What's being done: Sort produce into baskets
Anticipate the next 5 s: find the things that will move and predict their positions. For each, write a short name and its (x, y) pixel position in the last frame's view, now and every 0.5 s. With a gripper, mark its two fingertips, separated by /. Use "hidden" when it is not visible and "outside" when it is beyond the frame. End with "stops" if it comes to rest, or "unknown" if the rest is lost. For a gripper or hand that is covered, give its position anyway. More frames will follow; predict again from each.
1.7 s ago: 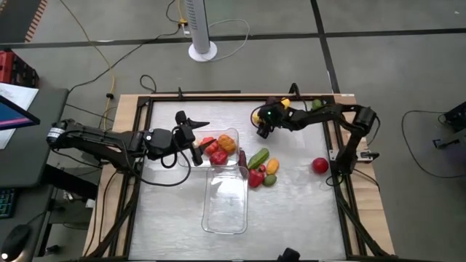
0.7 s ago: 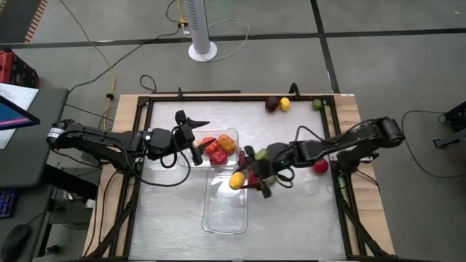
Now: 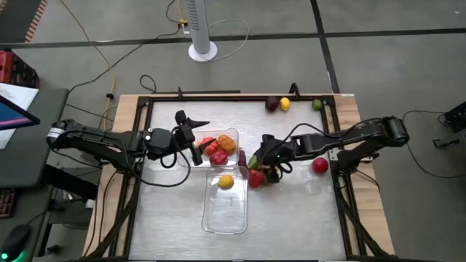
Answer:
slender purple eggplant: (242, 162) (243, 159) (243, 156) (243, 154) stops
robot's right gripper: (255, 170)/(254, 155) (258, 159)/(258, 146) (255, 163)/(254, 150) (256, 160)/(255, 152) (255, 154)/(255, 151) (255, 156)/(255, 145) (258, 158)/(258, 145) (271, 171)/(270, 155) (278, 173)/(272, 157) (278, 173)/(269, 159) (278, 167)/(273, 158)

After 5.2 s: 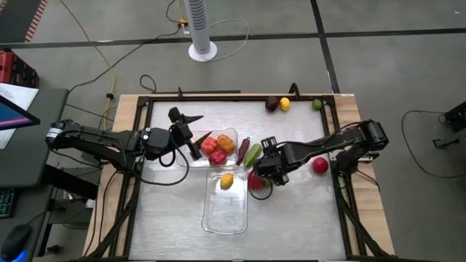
orange mango: (264, 168) (242, 184) (236, 186) (228, 195) (218, 212) (215, 216) stops
oval green lime: (269, 180) hidden hidden (269, 180) (269, 180) hidden hidden hidden (236, 190) (229, 198) (227, 206)
robot's left gripper: (204, 117)/(211, 131) (201, 118)/(209, 132) (204, 129)/(209, 145) stops
robot's right gripper: (271, 166)/(267, 155) (248, 189)/(243, 176) (239, 195)/(235, 182) (240, 195)/(234, 176) (268, 184)/(267, 166) (273, 187)/(273, 170) (270, 186)/(269, 176) (267, 182)/(266, 171) (240, 191)/(236, 177) (259, 176)/(256, 157) (260, 157)/(259, 143)

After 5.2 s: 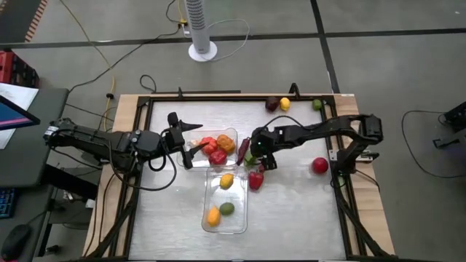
green cucumber: (252, 156) (252, 151) (253, 141) (236, 168) (231, 183) (224, 163) (221, 148) (224, 150) stops
robot's right gripper: (258, 159)/(256, 145) (254, 156)/(252, 147) (264, 142)/(264, 133) (235, 171)/(232, 160) (233, 192)/(228, 181) (221, 173)/(219, 161) (220, 149)/(220, 136) (235, 143)/(237, 128) (257, 157)/(258, 143) (310, 162)/(314, 149) (315, 162)/(320, 147)

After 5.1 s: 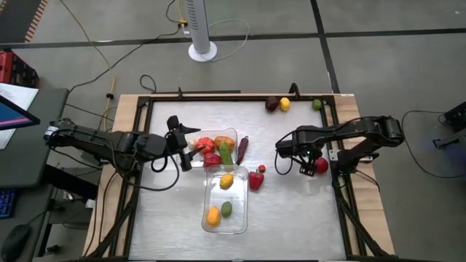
round red tomato: (320, 165) (320, 165) (321, 165) (292, 158) (264, 151) (234, 179) (229, 179) (234, 192) stops
robot's right gripper: (316, 165)/(321, 149) (323, 168)/(328, 151) (325, 173)/(329, 157) (315, 168)/(318, 155) (265, 161)/(266, 146) (237, 187)/(231, 171) (234, 189)/(227, 168) (257, 186)/(256, 168) (255, 187)/(257, 169) (256, 186)/(259, 169) (255, 182)/(258, 168)

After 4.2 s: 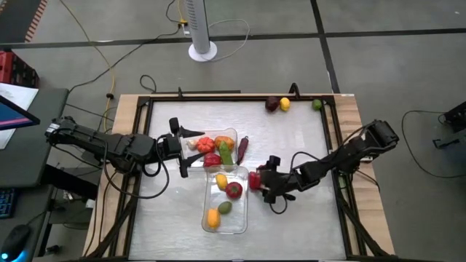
red bell pepper: (256, 180) (256, 176) (257, 171) (258, 167) (250, 155) (266, 145) (293, 130) (317, 114) (318, 114) stops
robot's right gripper: (254, 186)/(257, 169) (255, 186)/(258, 169) (255, 180)/(258, 168) (259, 175)/(261, 162) (254, 163)/(257, 150) (240, 161)/(243, 147) (256, 145)/(260, 133) (282, 126)/(289, 113) (298, 119)/(307, 106) (311, 121)/(312, 109) (313, 119)/(314, 110)

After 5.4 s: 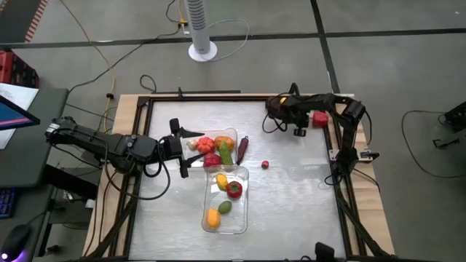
red bell pepper: (320, 119) (320, 119) (320, 119) (319, 120) (313, 120) hidden (233, 143) (230, 152) (229, 155) stops
robot's right gripper: (309, 119)/(310, 113) (310, 121)/(311, 115) (312, 119)/(313, 116) (313, 120)/(313, 119) (303, 119)/(303, 118) (265, 126)/(265, 125) (231, 137)/(231, 136) (226, 148)/(225, 144) (243, 147)/(244, 135) (258, 165)/(260, 154) (259, 161)/(263, 152)

